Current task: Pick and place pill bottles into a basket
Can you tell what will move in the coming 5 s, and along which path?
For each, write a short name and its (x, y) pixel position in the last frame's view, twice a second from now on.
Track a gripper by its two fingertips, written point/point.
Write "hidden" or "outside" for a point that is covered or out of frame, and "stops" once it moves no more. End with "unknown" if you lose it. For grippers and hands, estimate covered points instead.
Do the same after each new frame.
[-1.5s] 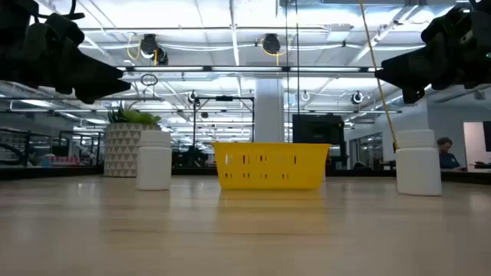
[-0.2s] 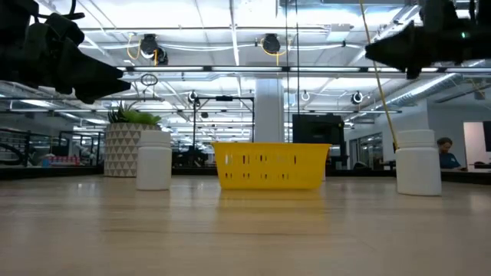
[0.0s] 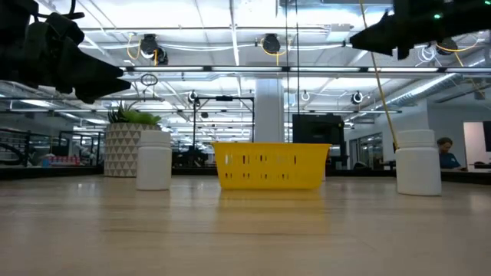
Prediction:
robot's left gripper: (131, 86)/(124, 74) (131, 91)/(123, 80) (130, 95)/(122, 84) (129, 96)/(122, 85) stops
robot's right gripper: (349, 43)/(352, 47) (314, 54)/(320, 56) (306, 72)/(314, 72) (305, 94)/(314, 99) (318, 125)/(325, 127) (316, 127)/(322, 128) (316, 131)/(323, 132) (316, 139)/(323, 140) (316, 145)/(323, 147) (316, 159)/(322, 159) (313, 159)/(319, 160)

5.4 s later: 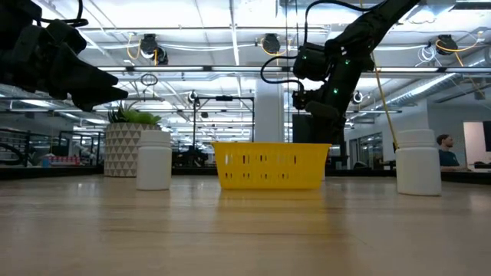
white pill bottle: (315, 163) (315, 163) hidden (291, 128) (265, 85) (273, 116) (285, 133) (290, 150) (294, 157) (295, 159) (289, 160)
robot's right gripper: (313, 153)/(320, 154) (313, 154)/(320, 154) (312, 153)/(315, 153) (297, 124)/(300, 126) (267, 72)/(270, 79) (272, 100)/(274, 106) (286, 111)/(287, 116) (289, 132)/(291, 136) (292, 137)/(294, 142) stops

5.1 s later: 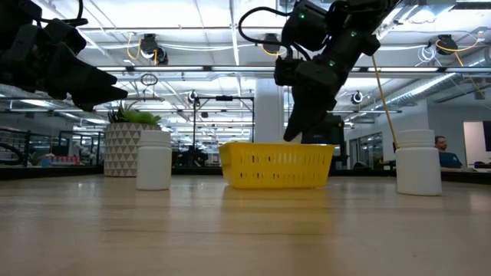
white pill bottle: (154, 161) (154, 161) (154, 161) (154, 161) (154, 161) (154, 161) (155, 161) (157, 160) (160, 159) (173, 149) (203, 126)
robot's left gripper: (128, 96)/(117, 84) (128, 96)/(117, 84) (128, 96)/(117, 83) (127, 91)/(117, 71) (145, 92)/(135, 76) (166, 109)/(152, 96) (166, 139)/(150, 128) (171, 144)/(158, 137) (168, 142)/(159, 137) (196, 118)/(186, 114) (210, 106)/(201, 102)
robot's right gripper: (288, 137)/(290, 142) (286, 137)/(290, 142) (279, 64)/(281, 78) (285, 4)/(283, 24) (284, 22)/(285, 35) (286, 16)/(286, 29) (286, 15)/(286, 28) (285, 14)/(286, 27) (285, 14)/(286, 28) (285, 14)/(285, 28) outside/(293, 9)

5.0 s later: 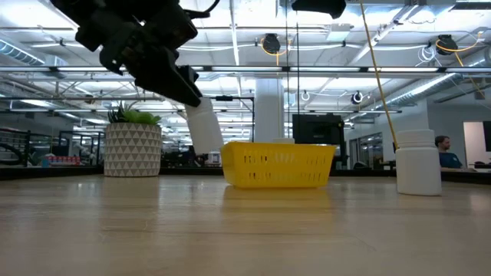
white pill bottle: (283, 162) (283, 162) (283, 162) (283, 162) (278, 162) (269, 162) (259, 162) (255, 162) stops
white pill bottle: (203, 126) (207, 87) (222, 82) (232, 114) (234, 138) (225, 148) (215, 157) (212, 161) stops
yellow plastic basket: (278, 165) (278, 165) (278, 165) (277, 165) (272, 165) (261, 164) (249, 164) (245, 164) stops
robot's left gripper: (210, 106)/(201, 102) (211, 72)/(203, 66) (220, 63)/(214, 54) (238, 90)/(233, 83) (242, 124)/(236, 119) (233, 135)/(228, 131) (220, 144)/(214, 141) (215, 146)/(210, 142) (233, 117)/(226, 104) (151, 67)/(117, 27) (33, 77)/outside

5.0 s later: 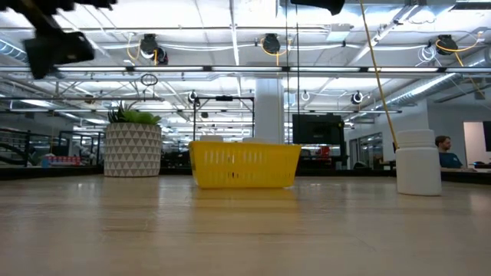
white pill bottle: hidden hidden hidden hidden hidden hidden hidden hidden hidden (51, 137) (166, 65)
robot's left gripper: (39, 78)/outside outside outside outside outside outside outside outside outside (73, 135)/(41, 131) (180, 46)/(168, 40)

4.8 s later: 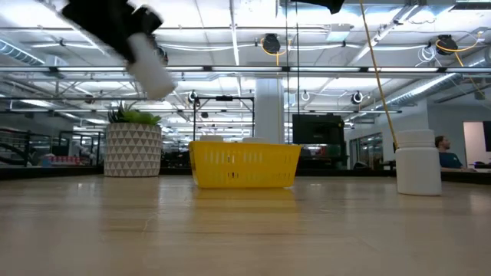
white pill bottle: (255, 162) (255, 162) (255, 162) (254, 162) (254, 162) (254, 162) (248, 161) (241, 161) (235, 161) (225, 161) (218, 161)
white pill bottle: (212, 161) (212, 161) (222, 161) (222, 161) (222, 161) (222, 161) (219, 161) (214, 161) (208, 161) (197, 160) (189, 160)
white pill bottle: (149, 67) (201, 59) (195, 119) (189, 116) (195, 115) (207, 113) (198, 132) (186, 152) (177, 154) (166, 154) (159, 153)
yellow plastic basket: (245, 164) (245, 164) (245, 164) (245, 164) (245, 164) (245, 164) (232, 164) (218, 164) (208, 164) (197, 164) (191, 163)
robot's left gripper: (158, 65)/(142, 60) (206, 60)/(196, 55) (200, 113)/(189, 111) (196, 112)/(183, 108) (197, 115)/(185, 111) (208, 109)/(196, 104) (201, 136)/(188, 131) (186, 147)/(173, 143) (182, 148)/(169, 144) (170, 148)/(156, 142) (164, 147)/(149, 141)

